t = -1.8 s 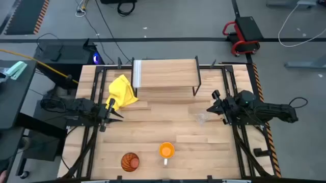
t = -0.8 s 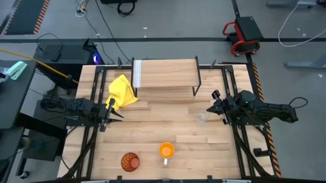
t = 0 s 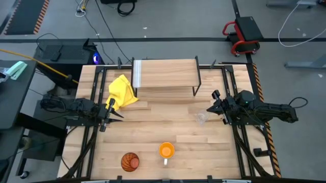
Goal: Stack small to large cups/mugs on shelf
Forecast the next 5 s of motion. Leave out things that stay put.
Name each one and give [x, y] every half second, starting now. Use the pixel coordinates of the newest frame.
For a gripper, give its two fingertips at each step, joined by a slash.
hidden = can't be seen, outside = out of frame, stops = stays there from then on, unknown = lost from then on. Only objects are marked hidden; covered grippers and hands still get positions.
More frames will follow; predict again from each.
robot's left gripper: [124, 118]/[123, 121] [124, 118]/[123, 121] [124, 118]/[123, 121] [124, 118]/[123, 121] [124, 118]/[123, 121] [124, 118]/[123, 121] [124, 117]/[123, 120] [122, 114]/[121, 117] [120, 113]/[119, 116] [124, 109]/[123, 111] [134, 111]/[134, 114]
robot's right gripper: [207, 111]/[206, 110] [207, 111]/[206, 110] [207, 111]/[206, 110] [207, 111]/[206, 110] [207, 111]/[206, 110] [207, 111]/[206, 110] [207, 111]/[206, 110] [212, 107]/[212, 107] [220, 98]/[220, 98] [205, 100]/[204, 99] [207, 102]/[207, 102]

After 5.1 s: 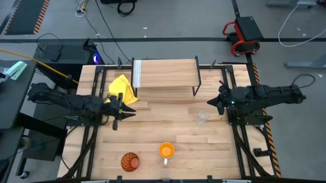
clear plastic cup: [202, 117] [202, 117] [202, 117] [202, 117] [199, 117] [194, 116] [191, 116] stops
robot's left gripper: [137, 112]/[137, 115] [147, 118]/[147, 121] [148, 120]/[147, 123] stops
robot's right gripper: [207, 104]/[207, 103] [207, 117]/[207, 117] [209, 122]/[210, 122] [209, 116]/[209, 116] [204, 115]/[204, 115] [199, 113]/[200, 113] [196, 112]/[196, 112] [198, 115]/[198, 115] [199, 116]/[199, 116] [201, 127]/[202, 126] [198, 129]/[198, 128]

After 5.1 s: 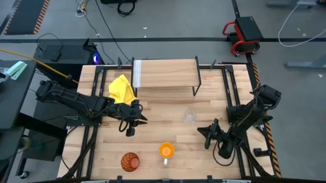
robot's right gripper: [197, 129]/[197, 128] [195, 126]/[196, 125] [195, 126]/[195, 125] [194, 125]/[194, 124] [191, 125]/[191, 123] [193, 126]/[193, 125] [191, 126]/[192, 125] [190, 125]/[190, 124] [187, 122]/[188, 121] [187, 121]/[188, 120] [188, 119]/[188, 119]

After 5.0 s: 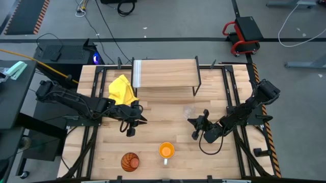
clear plastic cup: [189, 112] [189, 112] [189, 111] [189, 111] [190, 111] [190, 110] [190, 109] [189, 98] [186, 80] [184, 72] [183, 70]
robot's right gripper: [188, 119]/[188, 119] [188, 124]/[188, 123] [189, 123]/[190, 121] [187, 118]/[189, 116] [186, 115]/[188, 113] [187, 114]/[187, 114] [185, 118]/[185, 118] [188, 106]/[188, 106] [184, 85]/[184, 85] [180, 78]/[180, 78] [182, 76]/[182, 75]

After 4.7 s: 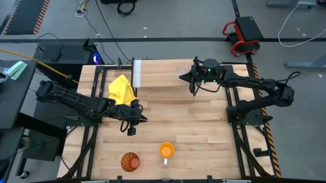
robot's right gripper: [180, 77]/[180, 77] [183, 76]/[183, 76] [183, 77]/[183, 77] [186, 78]/[186, 76] [186, 77]/[187, 74] [189, 79]/[190, 76] [193, 90]/[194, 87] [194, 124]/[194, 120] [187, 141]/[187, 138] [180, 155]/[179, 152] [171, 163]/[170, 161]

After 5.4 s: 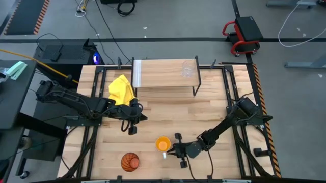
white mug with orange interior: [163, 145] [158, 137] [154, 132] [153, 130] [150, 128] [148, 125] [147, 123] [146, 121] [145, 119] stops
robot's left gripper: [148, 118]/[148, 119] [147, 118]/[147, 119] [142, 119]/[142, 120] [138, 119]/[138, 120] [138, 126]/[138, 127] [138, 135]/[138, 136] [141, 137]/[141, 138] [143, 135]/[142, 137] [142, 133]/[142, 135] [143, 129]/[143, 132] [144, 130]/[145, 133]
robot's right gripper: [167, 154]/[167, 152] [162, 144]/[162, 143] [159, 140]/[159, 138] [157, 137]/[157, 136] [155, 135]/[155, 134] [154, 134]/[153, 133] [145, 137]/[145, 136] [145, 136]/[145, 135] [145, 137]/[145, 136] stops

